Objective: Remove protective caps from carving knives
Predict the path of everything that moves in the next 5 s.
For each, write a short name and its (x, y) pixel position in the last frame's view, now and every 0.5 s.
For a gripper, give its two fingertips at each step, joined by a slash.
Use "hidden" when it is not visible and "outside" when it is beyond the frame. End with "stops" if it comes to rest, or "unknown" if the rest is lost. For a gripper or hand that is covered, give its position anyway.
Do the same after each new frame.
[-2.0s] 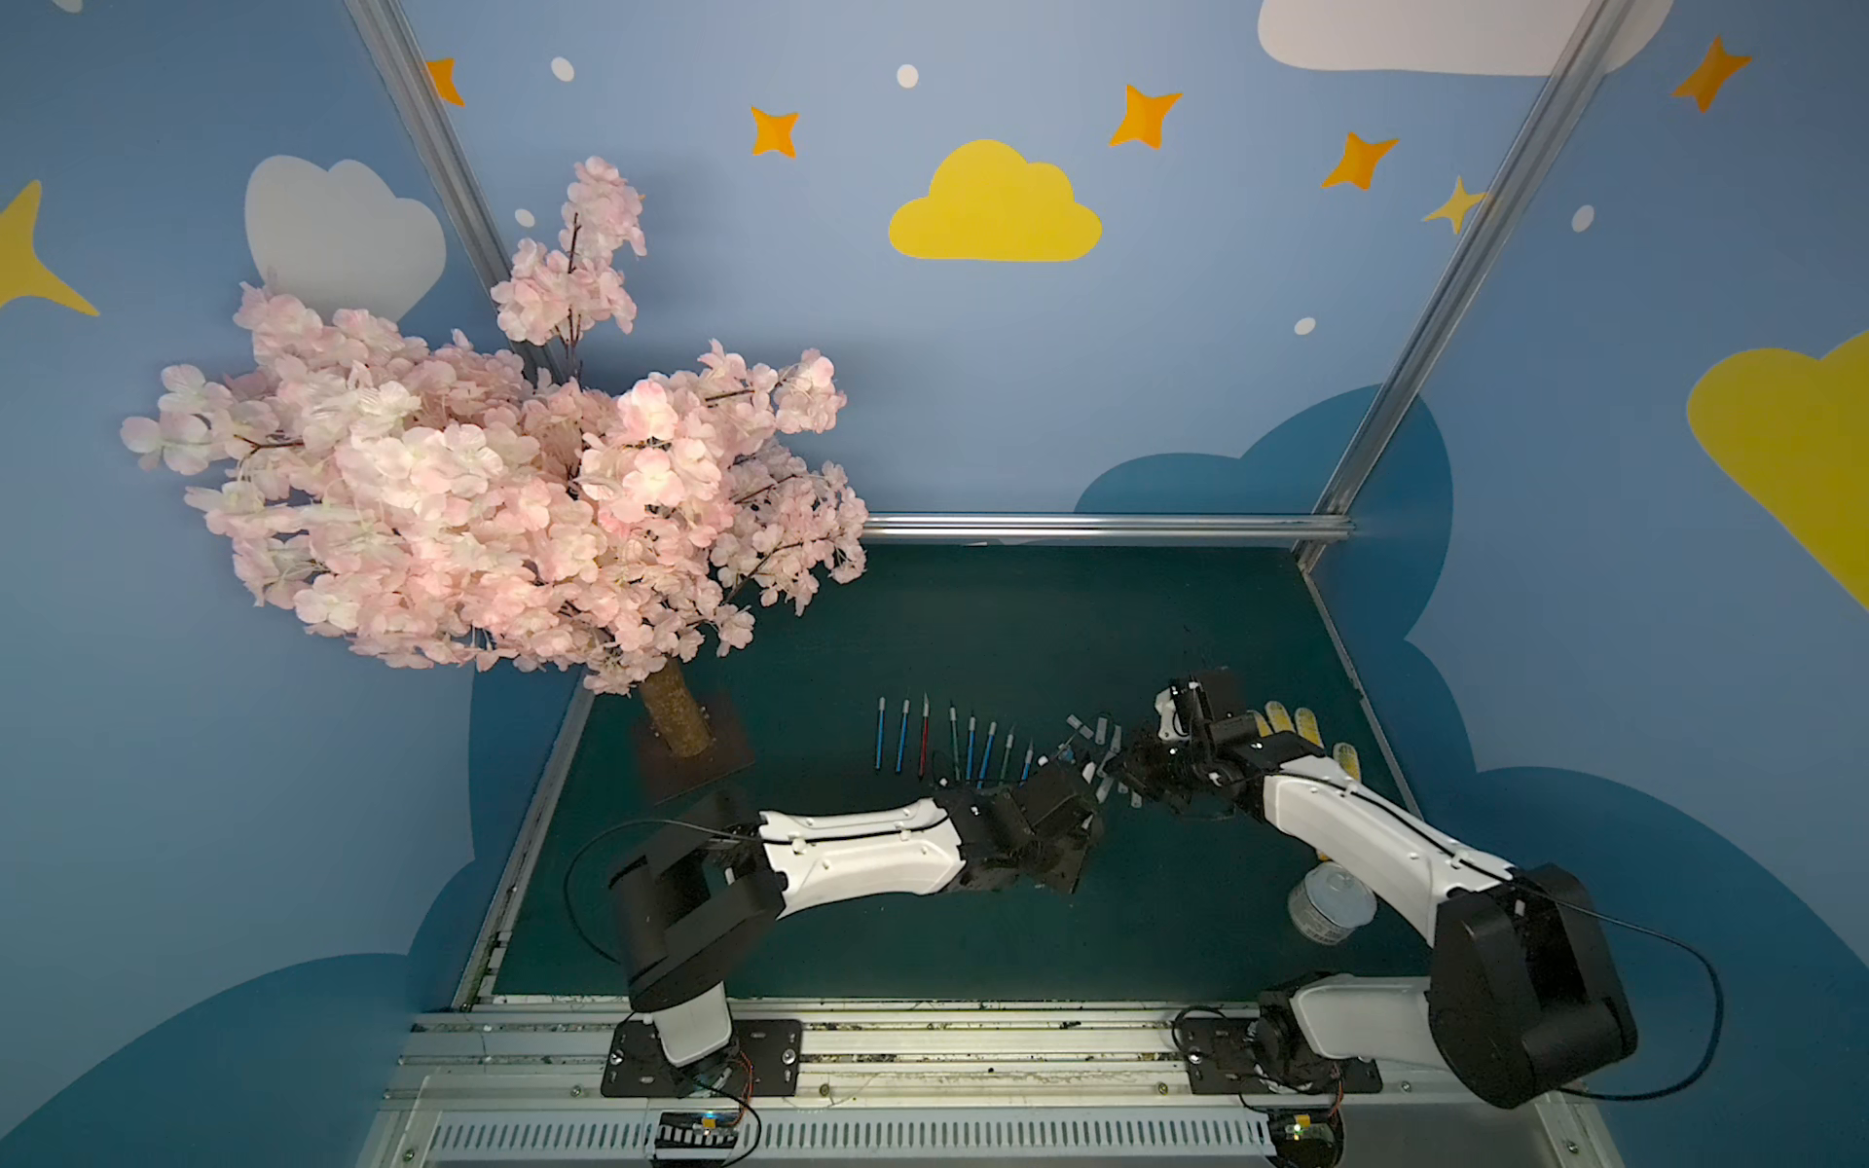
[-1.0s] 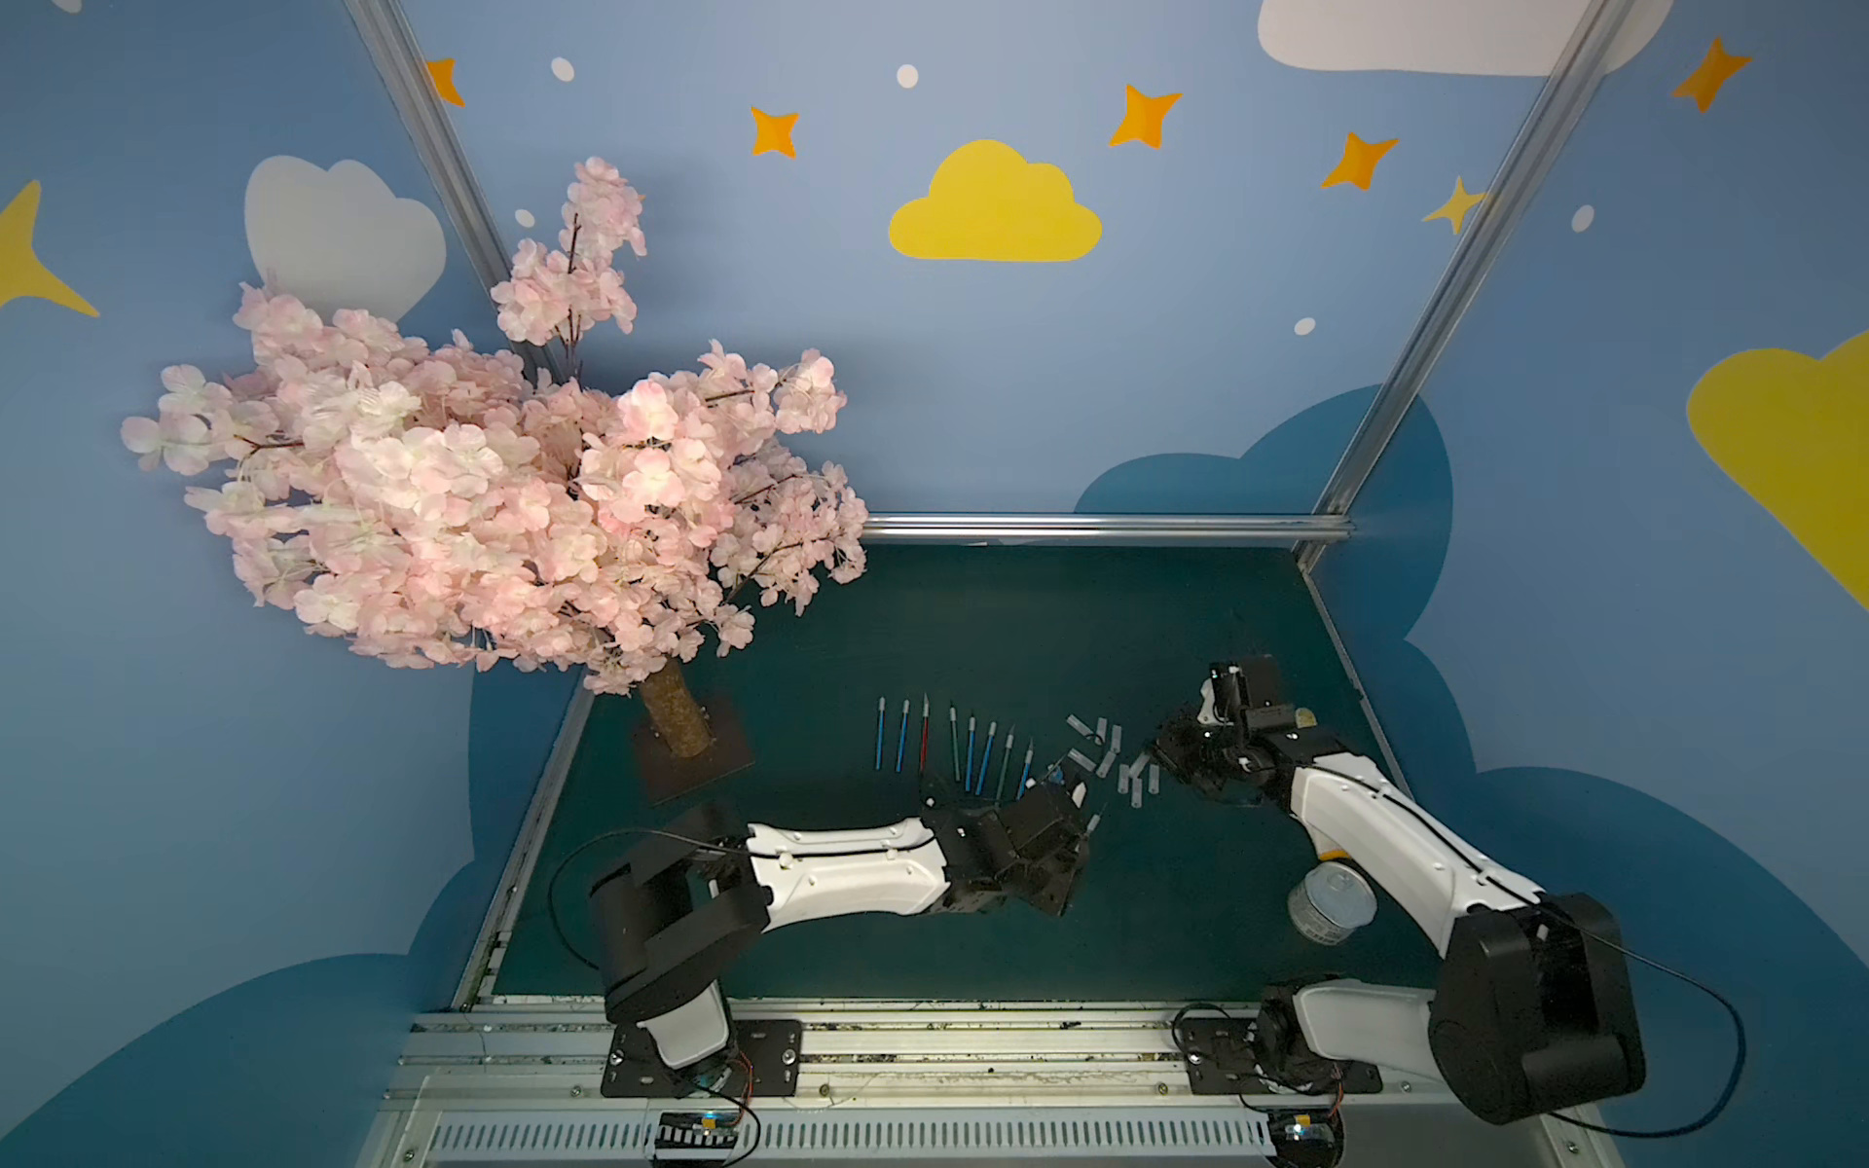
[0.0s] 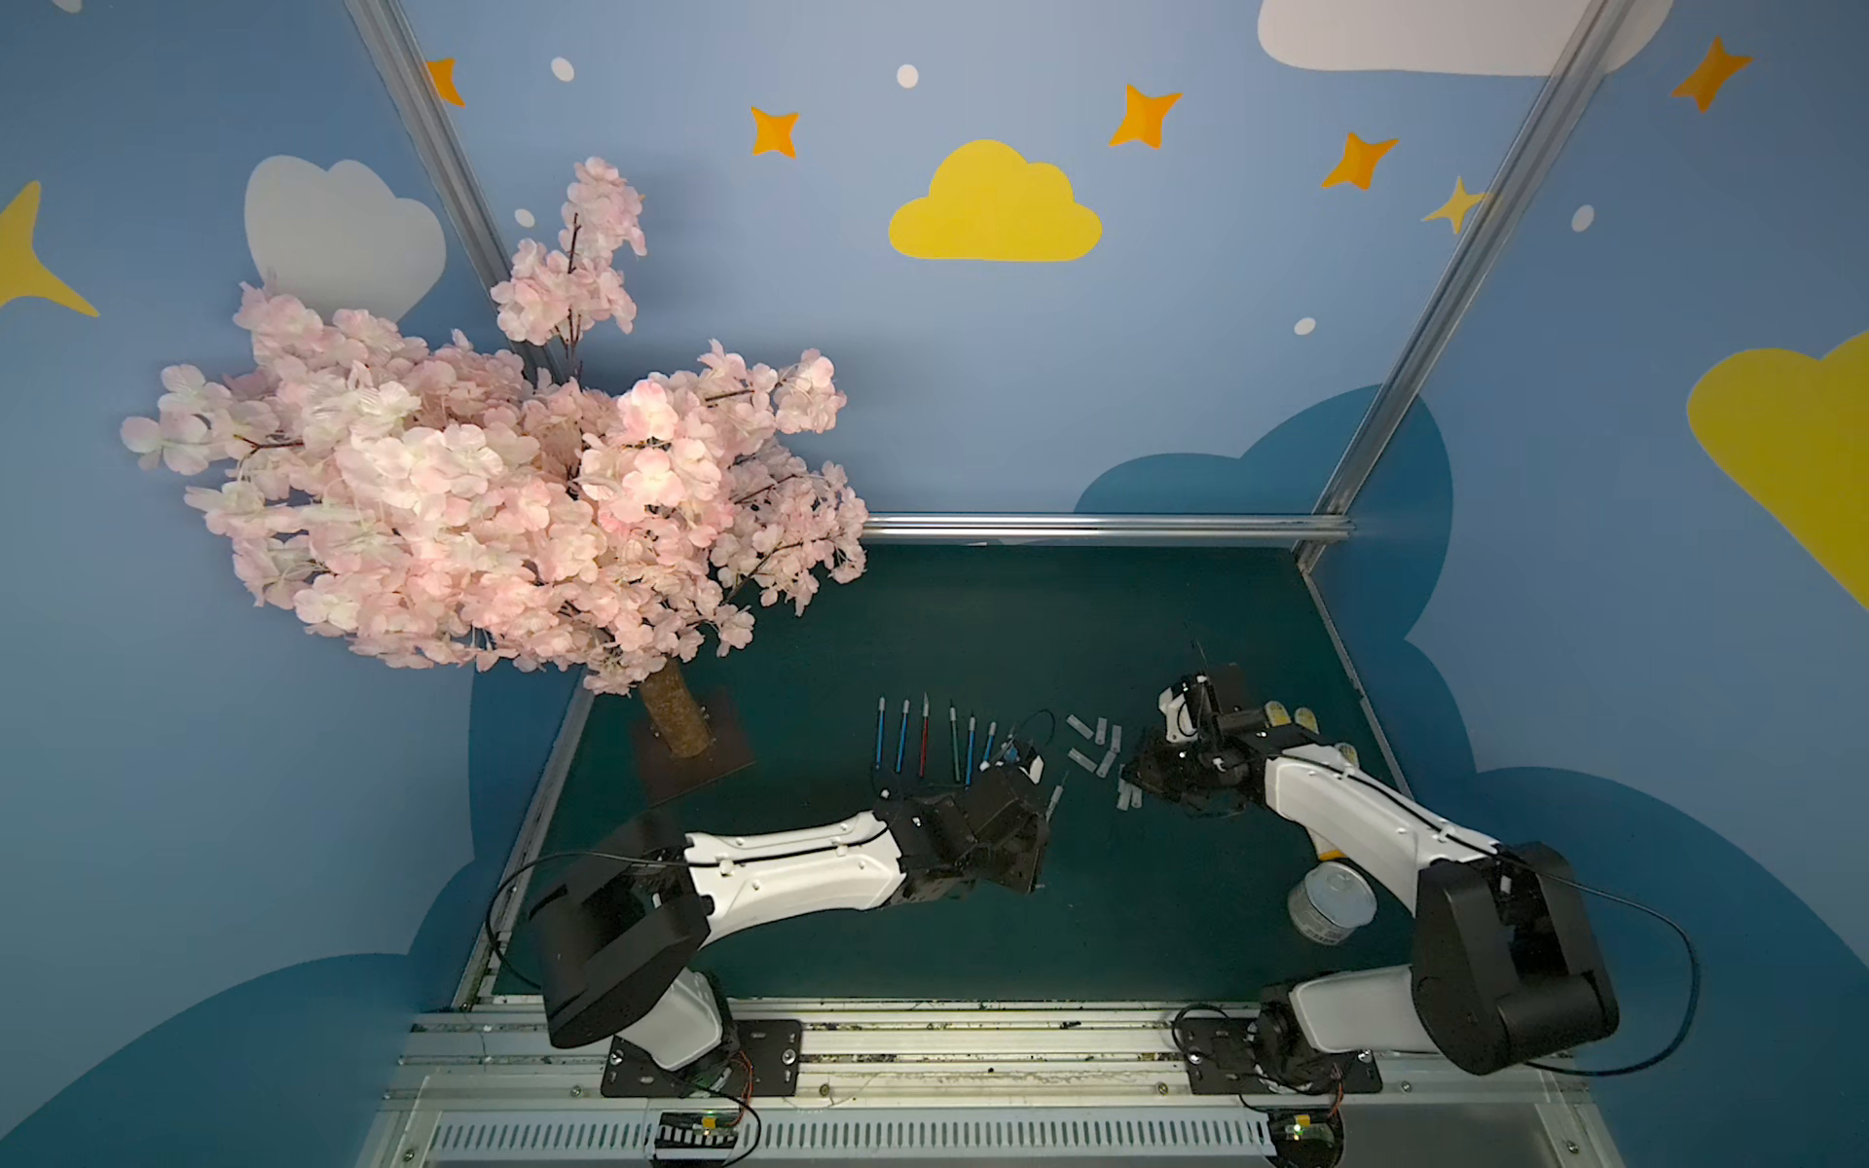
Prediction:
silver carving knife: (1046, 838) (1040, 835) (1045, 833) (1048, 832) (1057, 859) (1069, 877) (1082, 877) (1085, 867) (1082, 856) stops
translucent protective cap: (1054, 797) (1049, 792) (1051, 789) (1057, 788) (1072, 824) (1092, 845) (1108, 843) (1115, 831) (1118, 821) (1123, 815) (1133, 829)
left gripper: (1051, 838)/(1037, 841) (1046, 835)/(1032, 838) (1051, 833)/(1036, 836) (1054, 832)/(1040, 835) (1060, 859)/(1046, 864) (1070, 879)/(1057, 885) (1083, 878)/(1072, 884) (1088, 867)/(1076, 873) stops

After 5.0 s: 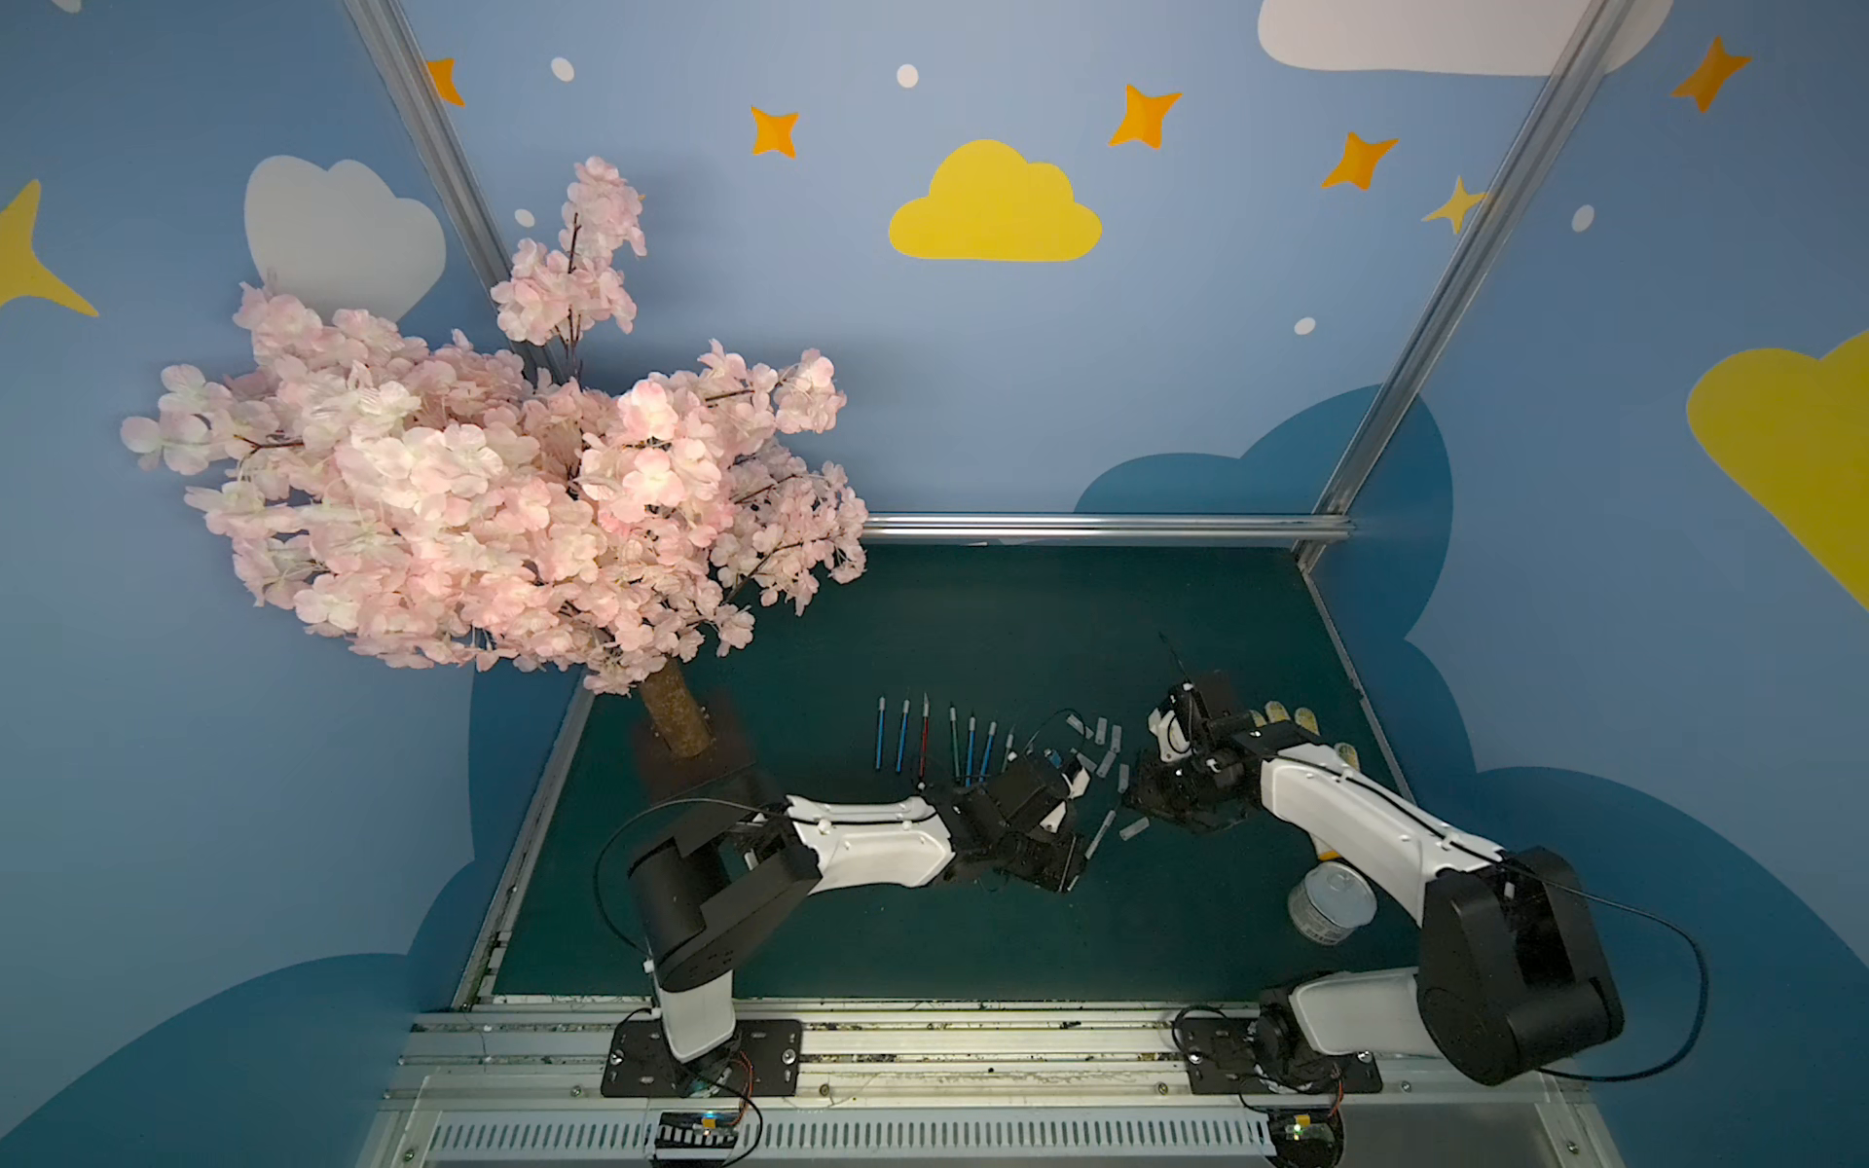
silver carving knife: (1086, 853) (1063, 837) hidden hidden hidden hidden hidden (1057, 803) stops
left gripper: (1086, 858)/(1075, 864) (1068, 842)/(1056, 846) (1063, 822)/(1049, 825) (1063, 813)/(1048, 815) (1063, 817)/(1046, 817) (1065, 820)/(1043, 820) (1063, 818)/(1043, 818) (1065, 798)/(1049, 824) (979, 774)/(968, 809) (859, 751)/(855, 786) (781, 734)/(781, 769)
right gripper: (1121, 797)/(1130, 809) (1124, 790)/(1132, 809) (1123, 801)/(1129, 821) (1121, 809)/(1127, 830) (1121, 811)/(1127, 832) (1121, 812)/(1127, 832) (1121, 812)/(1127, 832) (1121, 810)/(1127, 830) (1134, 783)/(1137, 807) (1151, 748)/(1150, 777) (1165, 724)/(1163, 756)

